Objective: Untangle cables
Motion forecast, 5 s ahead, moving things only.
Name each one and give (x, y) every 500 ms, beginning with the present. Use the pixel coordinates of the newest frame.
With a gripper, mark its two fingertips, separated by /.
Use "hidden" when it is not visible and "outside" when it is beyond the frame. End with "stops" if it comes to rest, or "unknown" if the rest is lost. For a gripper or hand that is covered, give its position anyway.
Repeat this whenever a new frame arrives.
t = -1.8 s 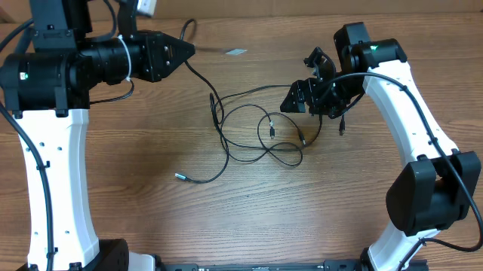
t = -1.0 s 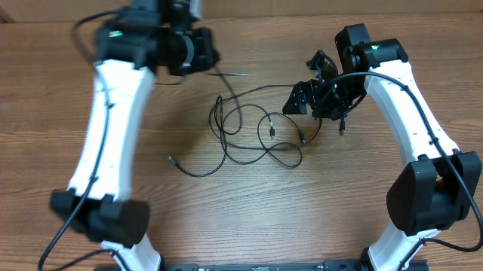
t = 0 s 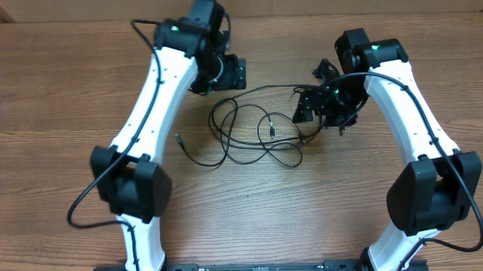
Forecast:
black cable with silver plugs: (248, 133) (254, 133) (257, 133) (250, 111) (221, 99) (179, 104) (191, 104) (208, 106) (220, 111) (228, 113) (209, 105)
thin black USB cable: (278, 142) (278, 142) (278, 142) (278, 133) (234, 132) (162, 139) (144, 149) (149, 153) (153, 153) (157, 155) (167, 157)
black cable with black plugs: (269, 114) (269, 114) (269, 114) (271, 101) (255, 93) (225, 94) (227, 102) (236, 107) (243, 108) (250, 122) (272, 129)
robot's left gripper: (216, 88)/(245, 85) (224, 109)/(249, 107) (236, 117)/(242, 116) (230, 84)/(230, 84) (190, 11)/(190, 11) outside (200, 4)/(200, 4) (217, 2)/(217, 2) (238, 8)/(239, 8) (263, 17)/(264, 17) (195, 5)/(195, 5)
robot's right gripper: (298, 121)/(324, 124) (347, 118)/(376, 131) (348, 119)/(378, 131) (348, 119)/(378, 131) (348, 118)/(378, 131) (346, 116)/(376, 128) (289, 112)/(309, 115) (270, 94)/(280, 95) (257, 84)/(260, 85) (228, 101)/(230, 102) (302, 123)/(302, 123)

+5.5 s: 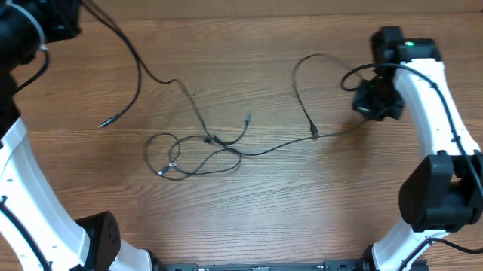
black cable with silver plugs: (157, 84) (145, 103) (133, 122) (121, 142) (124, 157) (121, 161) (119, 162) (119, 162) (119, 162) (119, 162) (123, 164)
black cable with black plugs: (315, 117) (318, 121) (320, 125) (323, 129) stops
robot's left gripper: outside (27, 53)/(27, 52) outside (35, 85)/(35, 85) (85, 137)/(93, 133) (121, 124)/(135, 119) (164, 134)/(180, 134) (142, 166)/(171, 160) (119, 170)/(145, 158) (123, 176)/(143, 167) (130, 174)/(130, 174)
robot's right gripper: (368, 118)/(368, 118) (383, 120)/(383, 120) stops

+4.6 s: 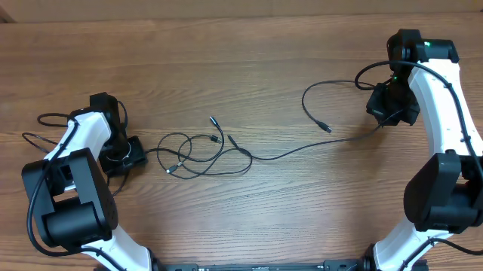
black cable with silver plugs: (119, 162) (125, 164) (128, 169) (128, 168) (127, 167) (128, 166) (132, 164) (82, 129) (71, 147) (74, 151) (77, 151)
robot's left gripper: (125, 174)/(140, 168) (127, 168)/(127, 168) (77, 118)/(90, 110) (107, 154)/(132, 142) (122, 171)/(143, 161) (136, 168)/(145, 165) (135, 174)/(135, 174) (71, 112)/(72, 112) (8, 137)/(38, 114) (23, 142)/(57, 111) (50, 128)/(83, 100)

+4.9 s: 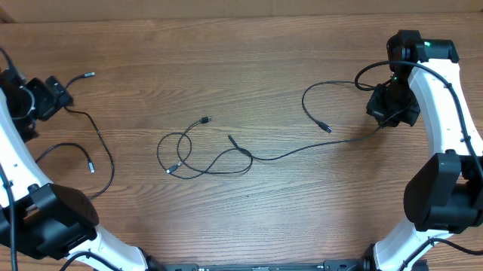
black cable with silver plugs: (77, 151) (77, 151) (77, 151) (77, 151) (77, 151) (77, 151) (77, 151) (70, 156) (56, 148) (53, 116) (58, 102)
robot's left gripper: (41, 133)/(75, 105) (72, 125)/(96, 106) (70, 151)/(91, 134) (49, 183)/(70, 151) (31, 214)/(36, 175) (7, 210)/(7, 171) outside (1, 201)/(0, 181) outside (1, 71)/(5, 65) (25, 120)/(55, 90)

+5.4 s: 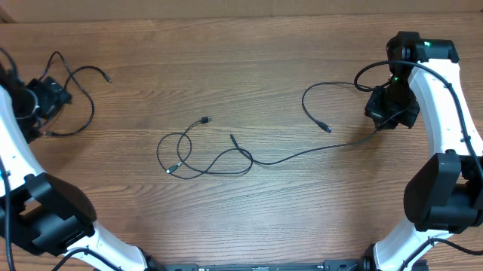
thin black USB cable: (191, 153) (191, 153) (191, 153) (191, 153) (191, 153) (191, 153) (191, 153) (190, 151) (175, 124) (148, 97) (105, 112)
black cable with black plugs: (323, 133) (323, 134) (323, 134) (323, 134) (319, 136) (310, 142) (301, 148) (294, 143) (293, 134) (293, 125) (293, 125)
robot's left gripper: (45, 133)/(73, 104) (128, 108)/(162, 98) (152, 133)/(186, 132) (149, 142)/(192, 144) (185, 146)/(219, 157) (217, 164)/(246, 181) (219, 167)/(240, 181) (224, 163)/(224, 163) (173, 60)/(173, 60) (130, 44)/(130, 44) outside
robot's right gripper: (380, 128)/(380, 128) (377, 128)/(377, 128) (377, 128)/(377, 128) (377, 128)/(377, 128) (369, 127)/(369, 127) (322, 127)/(324, 128) (319, 138)/(331, 141) stops

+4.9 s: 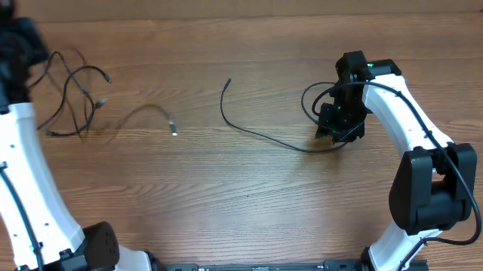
thin black USB cable: (106, 107) (104, 132) (104, 132) (104, 132) (104, 132) (105, 130) (103, 130) (98, 132) (93, 134) stops
robot's left gripper: outside outside (21, 97)/(48, 77) (60, 137)/(83, 119) (77, 151)/(101, 133) (93, 151)/(112, 138) (102, 151)/(102, 151) (50, 100)/(51, 100) (11, 111)/(11, 111) (52, 89)/(58, 84) (119, 76)/(119, 76)

